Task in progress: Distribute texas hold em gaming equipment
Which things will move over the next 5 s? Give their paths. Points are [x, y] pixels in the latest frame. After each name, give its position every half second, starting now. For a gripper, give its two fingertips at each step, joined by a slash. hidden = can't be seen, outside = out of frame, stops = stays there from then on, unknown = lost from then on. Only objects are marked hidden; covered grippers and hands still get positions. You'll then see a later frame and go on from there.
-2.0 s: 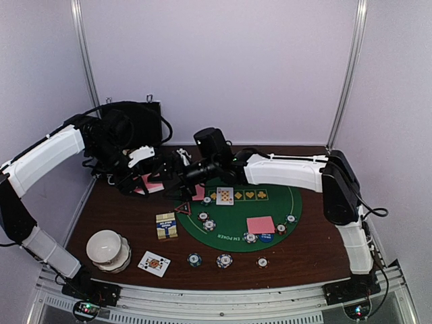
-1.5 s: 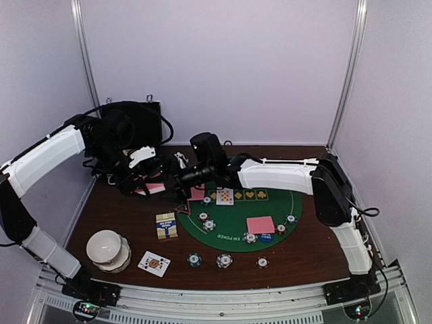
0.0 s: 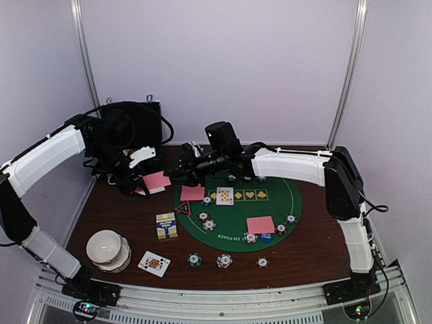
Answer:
red-suit number card: [156, 181] [156, 181] [156, 181] [156, 180] [156, 179] [172, 171] [211, 164] hidden hidden hidden hidden
robot's right gripper: [165, 174]/[170, 180] [167, 175]/[169, 178] [165, 175]/[167, 179] [164, 176]/[167, 181] [164, 180]/[164, 180] [180, 170]/[180, 170] [221, 161]/[221, 161] [240, 188]/[240, 188] [241, 200]/[241, 200] [236, 204]/[236, 191] [236, 184]/[248, 159]

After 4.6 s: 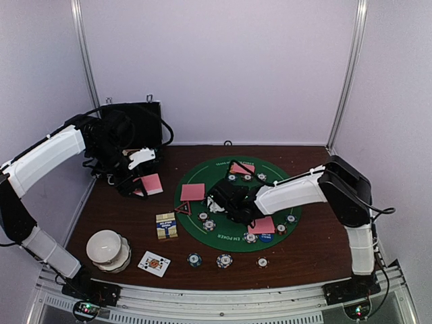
robot's right gripper: [236, 206]/[238, 189] [236, 169]/[254, 146] [225, 166]/[249, 168] [223, 198]/[231, 199] [226, 200]/[230, 201] [221, 193]/[233, 197] [173, 171]/[187, 185] [154, 179]/[168, 195] [148, 184]/[161, 200] [154, 183]/[165, 198] [161, 181]/[168, 191]

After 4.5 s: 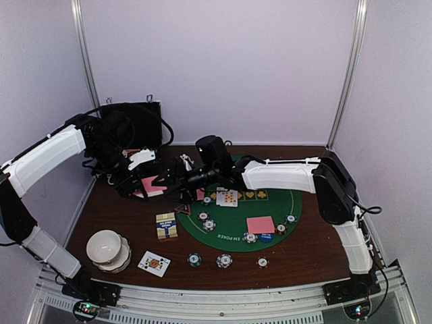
black-suit number card: [152, 185] [153, 184] [155, 183] [158, 180] hidden hidden hidden hidden hidden [246, 197] [246, 197]
robot's right gripper: [154, 183]/[165, 198] [161, 181]/[168, 191] [164, 181]/[165, 181] [169, 178]/[169, 178] [216, 165]/[216, 165] [253, 169]/[253, 169] [241, 187]/[241, 187] [243, 202]/[244, 189] [243, 173]/[258, 151] [233, 141]/[259, 141] [190, 174]/[211, 187]

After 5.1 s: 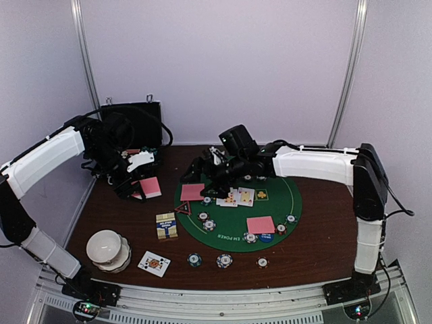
red-backed playing card: [146, 187] [146, 187] [146, 187] [148, 187] [153, 185] [155, 184] [157, 184] [202, 172] [256, 175] [263, 189] [262, 194]
robot's right gripper: [181, 180]/[201, 194] [160, 181]/[177, 199] [149, 182]/[164, 201] [145, 185]/[159, 203] [157, 183]/[166, 197] [162, 181]/[166, 187] [166, 180]/[166, 180] [208, 165]/[209, 165] [262, 172]/[262, 172] [270, 184]/[270, 185] [270, 189]/[278, 194]

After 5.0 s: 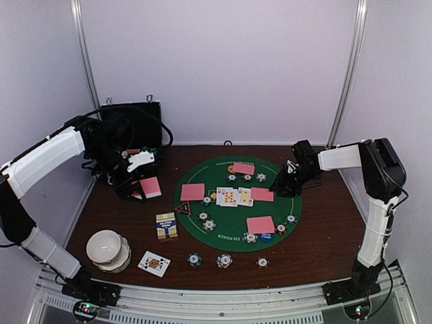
red-backed playing card: [146, 187] [147, 187] [147, 186] [149, 186] [151, 186] [152, 186] [156, 186] stops
robot's right gripper: [270, 189]/[277, 194] [252, 151]/[264, 167] [186, 160]/[197, 179] [157, 166]/[166, 183] [152, 181]/[160, 194] [153, 185]/[160, 197] [159, 185]/[166, 195] [165, 184]/[168, 188] stops

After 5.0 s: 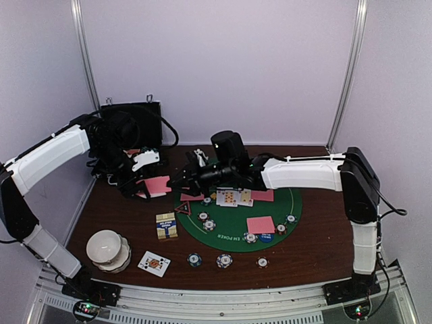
red-backed card deck: [151, 188] [151, 188] [151, 188] [152, 188] [150, 191] [142, 201] [138, 208] [139, 214] [140, 220] [141, 225] [141, 225]
red-backed playing card: [157, 185] [157, 184] [155, 182] [163, 184] [217, 172] [250, 195] [263, 203] [262, 199] [261, 201] stops
robot's left gripper: [148, 185]/[149, 200] [148, 185]/[150, 200] [148, 185]/[150, 200] [148, 185]/[150, 200] [147, 188]/[149, 202] [139, 198]/[142, 212] [134, 205]/[136, 219] [135, 212]/[137, 225] [137, 217]/[139, 231] [138, 214]/[140, 233] [130, 174]/[142, 190]
robot's right gripper: [168, 184]/[171, 187] [166, 182]/[168, 184] [164, 181]/[165, 182] [179, 187]/[179, 187] [230, 173]/[231, 173] [272, 197]/[272, 197] [273, 206]/[273, 206] [269, 190]/[269, 190] [269, 197]/[271, 198] [270, 185]/[288, 197] [307, 161]/[332, 165]

